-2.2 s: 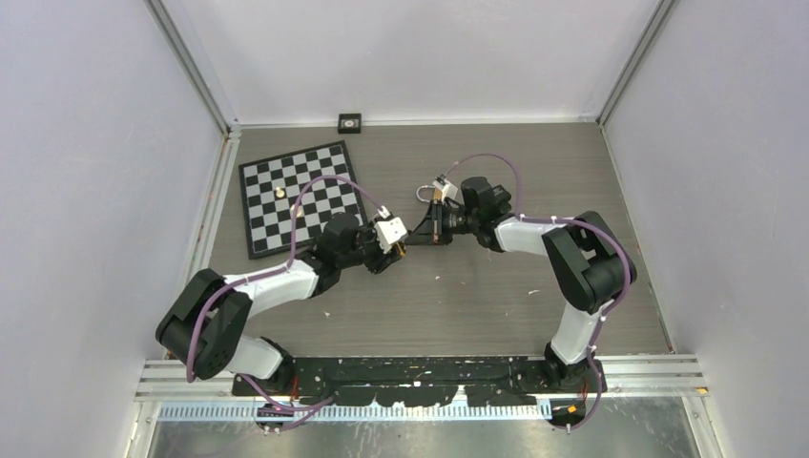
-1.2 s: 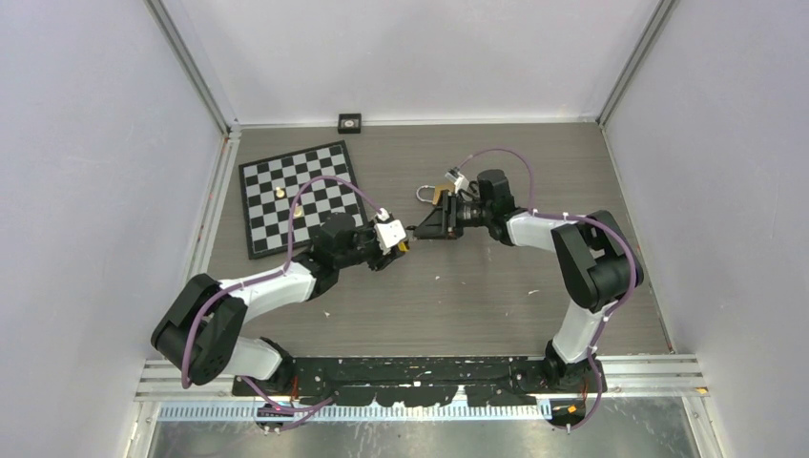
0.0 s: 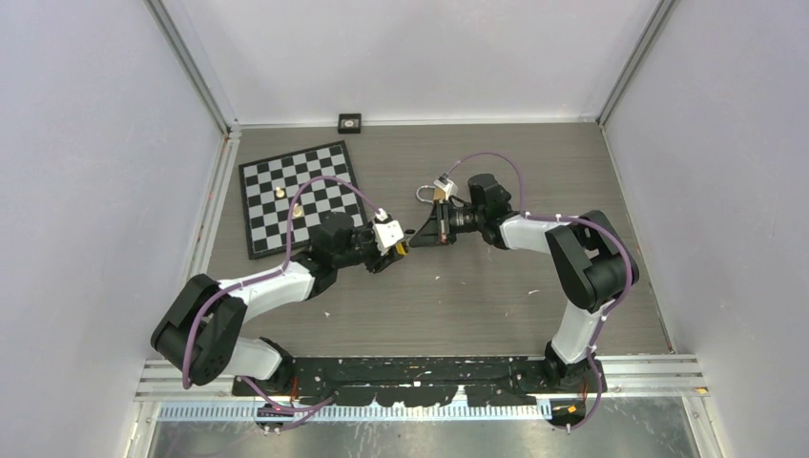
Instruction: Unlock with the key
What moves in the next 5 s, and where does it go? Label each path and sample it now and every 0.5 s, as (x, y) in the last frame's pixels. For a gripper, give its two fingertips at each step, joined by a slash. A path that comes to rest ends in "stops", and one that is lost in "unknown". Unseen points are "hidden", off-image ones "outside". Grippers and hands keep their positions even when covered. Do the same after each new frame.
yellow padlock with black shackle: (401, 244) (400, 242) (402, 240) (413, 247) (413, 265) (412, 266) (412, 267) (411, 268) (412, 270) (412, 272) hidden
robot's left gripper: (396, 238)/(403, 253) (392, 239)/(399, 254) (397, 233)/(403, 248) (416, 247)/(417, 261) (415, 262)/(413, 274) (414, 264)/(412, 276) stops
robot's right gripper: (409, 245)/(410, 245) (404, 245)/(404, 245) (420, 235)/(424, 234) (429, 261)/(430, 248) (430, 275)/(429, 263) (426, 279)/(425, 270) (430, 277)/(429, 266) (426, 277)/(425, 266) (427, 272)/(426, 259) (422, 275)/(420, 264) (423, 273)/(421, 266)

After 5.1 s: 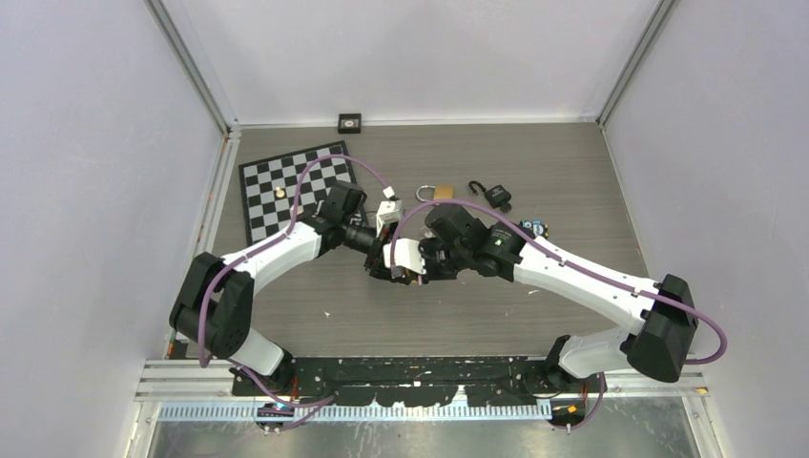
yellow padlock with black shackle: hidden (412, 272) (411, 271) (408, 252) (411, 250) (413, 248) (415, 245) (422, 237) (431, 229) stops
robot's left gripper: (413, 269)/(411, 280) (413, 269)/(411, 280) (410, 267)/(410, 281) (405, 245)/(408, 258) (408, 242)/(411, 259) (412, 240)/(416, 257) (410, 236)/(415, 252) (409, 230)/(415, 249) (407, 221)/(415, 252) (417, 230)/(418, 250) (423, 241)/(423, 244)
robot's right gripper: (422, 273)/(421, 266) (421, 271)/(420, 268) (421, 274)/(420, 272) (434, 262)/(441, 234) (425, 240)/(439, 229) (413, 242)/(422, 238) (408, 244)/(412, 245) (411, 238)/(414, 239) (431, 229)/(434, 229) stops

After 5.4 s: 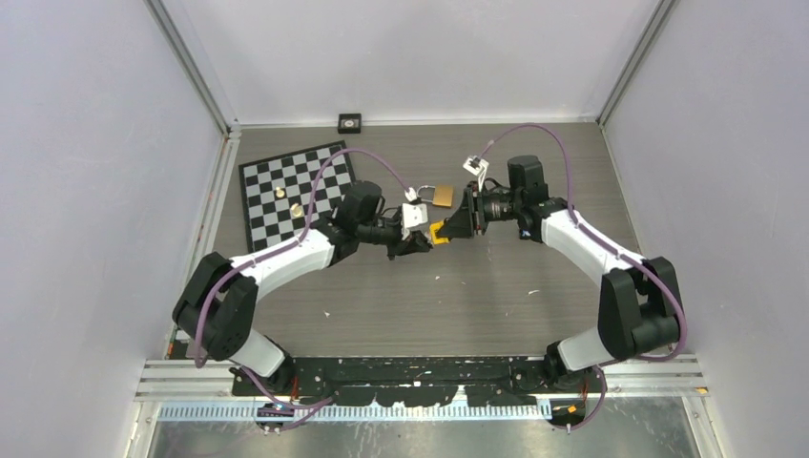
yellow padlock with black shackle: (437, 234) (444, 231) (452, 229) (463, 225) (473, 220) (477, 218) stops
robot's left gripper: (429, 247)/(430, 249) (433, 252)/(433, 265) (413, 225)/(420, 249) (410, 220)/(419, 245) (411, 221)/(420, 246) (411, 222)/(420, 247) (411, 223)/(421, 249) (406, 217)/(420, 244) (388, 199)/(410, 225) (371, 196)/(397, 218) (401, 203)/(421, 220)
robot's right gripper: (439, 233)/(442, 228) (446, 240)/(449, 231) (456, 225)/(462, 219) (466, 223)/(474, 222) (476, 214)/(484, 216) (479, 214)/(486, 218) (480, 215)/(495, 222) (489, 213)/(511, 218) (456, 209)/(481, 198) (456, 197)/(486, 186) (474, 202)/(506, 191)

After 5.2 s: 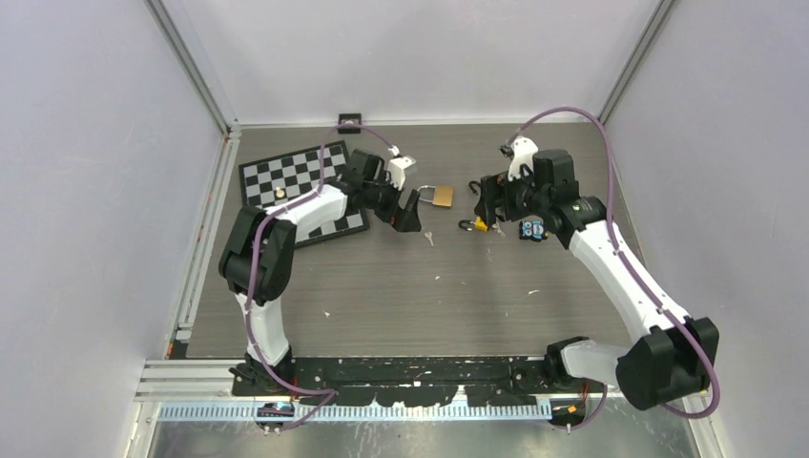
small silver key: (429, 238) (429, 238) (429, 238) (429, 238) (429, 238) (429, 238) (430, 239) (430, 242) (430, 229) (433, 221) (437, 217)
robot's left gripper: (402, 213)/(422, 228) (410, 214)/(432, 230) (410, 208)/(430, 227) (419, 217)/(438, 235) (419, 223)/(434, 236) (422, 226)/(431, 233) (425, 231)/(428, 233) (427, 234)/(428, 234) (427, 224)/(427, 225) (430, 214)/(431, 215) (435, 212)/(436, 212)
robot's right gripper: (478, 210)/(510, 199) (486, 209)/(519, 198) (495, 196)/(532, 186) (489, 207)/(523, 194) (487, 209)/(521, 196) (486, 211)/(519, 197) (486, 212)/(519, 198) (484, 215)/(516, 201) (458, 228)/(481, 219) (431, 235)/(444, 220) (432, 234)/(440, 221)

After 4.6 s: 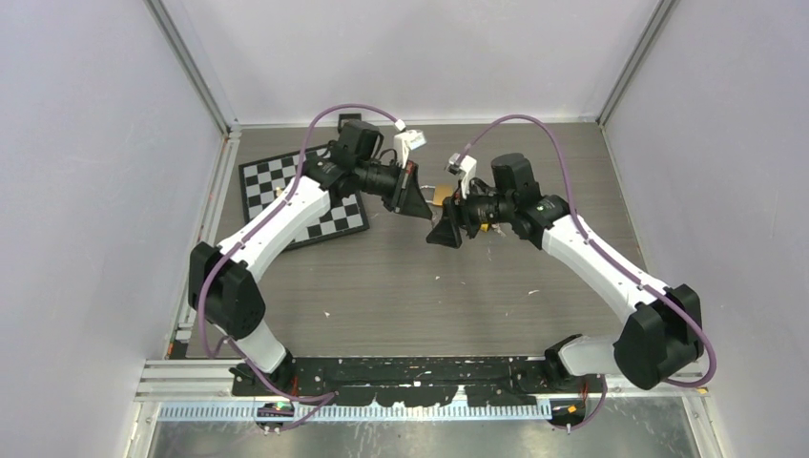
small silver key: (434, 220) (437, 217) (437, 215) (435, 214) (435, 214) (437, 210) (437, 207) (439, 214) (440, 221) (441, 234) (442, 235)
robot's left gripper: (431, 213)/(432, 214) (436, 212)/(436, 212) (431, 207)/(431, 207) (427, 208)/(428, 208) (431, 205)/(431, 205) (433, 201)/(434, 201) (433, 198)/(433, 198) (430, 196)/(430, 196) (421, 203)/(422, 203) (425, 211)/(428, 216) (440, 227)/(442, 233)
robot's right gripper: (429, 238)/(440, 222) (434, 231)/(441, 221) (441, 224)/(442, 223) (444, 226)/(444, 225) (433, 230)/(444, 215) (430, 219)/(441, 205) (432, 216)/(439, 206) (434, 211)/(435, 211) (440, 230)/(441, 229) (443, 246)/(443, 246) (442, 246)/(443, 245)

